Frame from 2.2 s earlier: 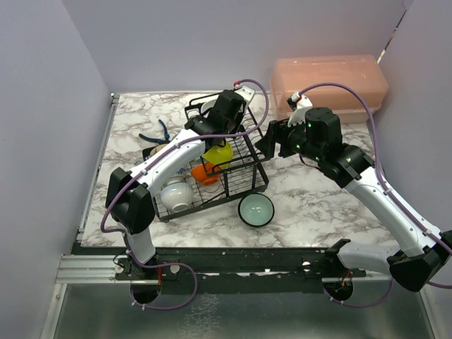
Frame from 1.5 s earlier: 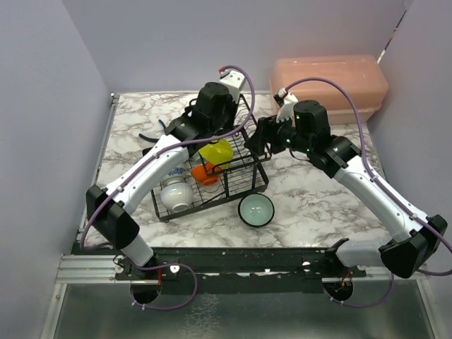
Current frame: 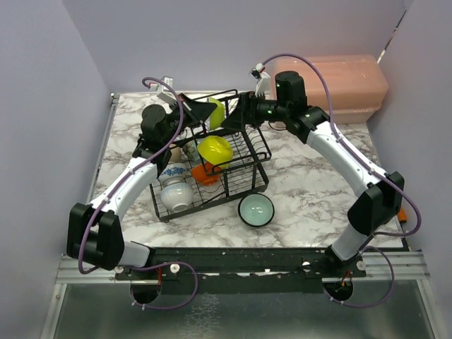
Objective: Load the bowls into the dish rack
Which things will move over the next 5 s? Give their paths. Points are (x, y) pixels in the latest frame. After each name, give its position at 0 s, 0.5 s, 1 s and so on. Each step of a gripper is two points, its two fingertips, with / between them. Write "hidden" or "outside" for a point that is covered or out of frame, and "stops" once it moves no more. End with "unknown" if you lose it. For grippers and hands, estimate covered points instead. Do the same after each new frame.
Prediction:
lime green square bowl: (215, 113) (210, 114) (205, 119) (203, 122) stops
robot's left gripper: (214, 103)/(214, 103) (207, 104)/(207, 104) (194, 115)/(199, 113) (176, 120)/(190, 116) (167, 128)/(187, 124) (161, 132)/(183, 128) (159, 162)/(180, 157) (173, 181)/(188, 176) (178, 183)/(192, 178) (185, 184)/(196, 181) (209, 209)/(217, 207)
robot's right gripper: (221, 125)/(233, 121) (211, 120)/(218, 117) (209, 125)/(214, 122) (207, 128)/(211, 125) (208, 129)/(214, 126) (240, 121)/(250, 119) (277, 162)/(291, 164) (273, 202)/(282, 206) (271, 210)/(273, 210) (265, 208)/(266, 208) (263, 209)/(264, 209)

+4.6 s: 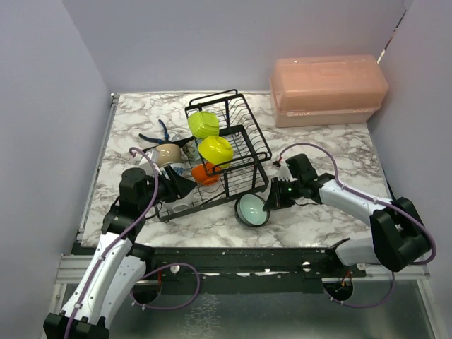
pale teal bowl: (253, 210) (250, 212) (246, 213) (246, 214) (246, 215) (246, 215) (245, 216) (244, 217) (246, 217) (246, 216) (242, 206)
robot's left gripper: (188, 185)/(197, 183) (213, 215)/(222, 213) (227, 227)/(237, 225) (230, 217)/(237, 215) (230, 216)/(239, 214) (233, 214)/(233, 214) (228, 216)/(228, 216) (229, 217)/(229, 217) (234, 218)/(235, 218) (238, 217)/(241, 217) (230, 209)/(231, 209)
robot's right gripper: (264, 209)/(266, 209) (263, 209)/(264, 209) (260, 211)/(261, 210) (259, 211)/(260, 211) (259, 212)/(260, 211) (261, 213)/(264, 212) (258, 210)/(271, 206) (256, 211)/(263, 208) (261, 210)/(261, 210) (261, 208)/(261, 208) (252, 202)/(261, 196)

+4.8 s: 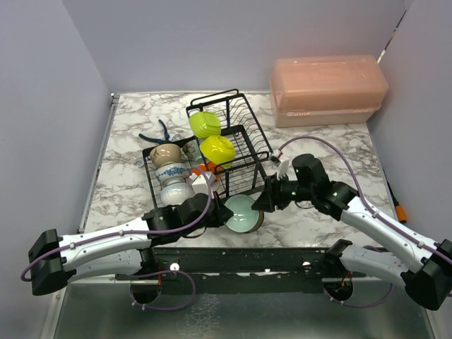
pale teal bowl: (242, 213) (243, 197) (244, 177) (233, 142) (225, 112) (228, 105) (229, 97) (228, 99) (223, 105) (224, 108) (227, 110)
robot's left gripper: (232, 213)/(232, 213) (229, 201)/(230, 201) (238, 172)/(238, 172) (232, 128)/(233, 129) (208, 109)/(209, 109) (211, 94)/(212, 94) (211, 89)/(212, 90) (212, 95)/(213, 95) (210, 103)/(211, 103) (216, 105)/(217, 105) (218, 104)/(220, 105)
robot's right gripper: (254, 205)/(260, 201) (251, 196)/(261, 188) (254, 173)/(263, 164) (249, 139)/(264, 133) (256, 111)/(266, 111) (251, 102)/(253, 106) (245, 96)/(243, 103) (238, 93)/(235, 102) (235, 92)/(232, 102) (230, 97)/(229, 108) (231, 102)/(231, 103)

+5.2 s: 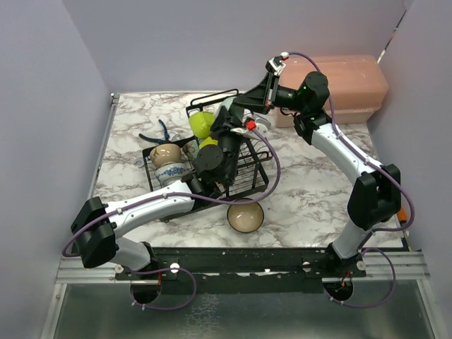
lime green square bowl: (203, 124) (201, 124) (201, 123) (202, 123) (201, 123) (198, 122) (196, 123) (194, 124) (197, 125) (204, 125) (204, 125)
pale teal bowl: (230, 113) (230, 119) (231, 124) (231, 126) (229, 126) (228, 127) (228, 127) (227, 125) (228, 121) (233, 112) (231, 102)
robot's left gripper: (227, 107)/(231, 109) (236, 110)/(259, 125) (218, 98)/(247, 110) (198, 115)/(224, 116) (198, 146)/(221, 142) (197, 151)/(216, 146) (195, 150)/(213, 145) (195, 150)/(213, 145) (193, 149)/(213, 144) (187, 144)/(211, 140) (187, 138)/(211, 135)
robot's right gripper: (233, 101)/(233, 101) (234, 101)/(234, 101) (237, 99)/(241, 101) (251, 113)/(258, 96) (246, 137)/(245, 108) (239, 150)/(231, 122) (233, 145)/(226, 126) (234, 139)/(228, 126) (237, 137)/(235, 132) (238, 129)/(238, 128) (229, 117)/(229, 116)

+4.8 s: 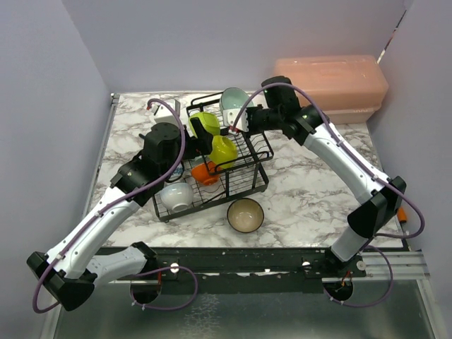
pale teal bowl: (235, 104) (225, 99) (232, 91) (230, 97) (227, 105) (225, 110) hidden hidden hidden hidden (236, 112)
yellow round bowl: (221, 152) (221, 152) (221, 152) (221, 152) (221, 152) (222, 152) (223, 151) (224, 150) (227, 150) (230, 149) (232, 149)
robot's left gripper: (186, 138)/(211, 135) (191, 139)/(215, 136) (193, 145)/(216, 142) (192, 146)/(215, 143) (192, 145)/(215, 142) (193, 143)/(216, 140) (194, 130)/(216, 127) (211, 109)/(230, 107) (219, 106)/(238, 105) (243, 101)/(259, 102) (234, 103)/(252, 105)
robot's right gripper: (235, 123)/(235, 122) (221, 115)/(221, 114) (228, 100)/(228, 100) (228, 97)/(228, 97) (228, 104)/(228, 104) (233, 105)/(234, 108) (236, 104)/(245, 105) (257, 102)/(276, 100) (261, 110)/(279, 110) (261, 113)/(278, 112) (257, 118)/(271, 115)

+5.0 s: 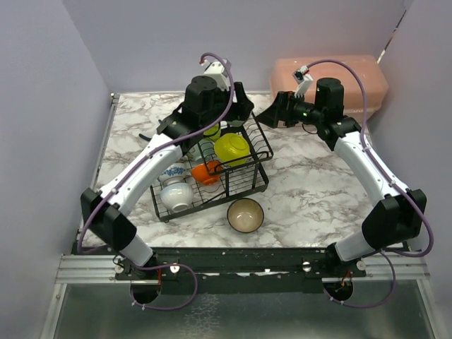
yellow round bowl: (232, 149) (231, 149) (230, 149) (227, 149) (224, 149) (221, 150) (219, 149) (219, 149) (223, 148) stops
robot's left gripper: (234, 103)/(252, 105) (196, 123)/(217, 123) (189, 149)/(211, 147) (196, 148)/(215, 145) (198, 148)/(214, 145) (199, 145)/(213, 143) (202, 144)/(213, 142) (201, 144)/(212, 142) (191, 142)/(210, 142) (222, 147)/(237, 155) (199, 141)/(221, 143)
robot's right gripper: (257, 118)/(271, 115) (244, 129)/(257, 122) (237, 150)/(251, 142) (231, 153)/(243, 145) (231, 154)/(242, 145) (227, 157)/(236, 147) (226, 155)/(234, 145) (222, 153)/(228, 139) (221, 147)/(230, 131) (245, 136)/(255, 126) (232, 146)/(242, 137)

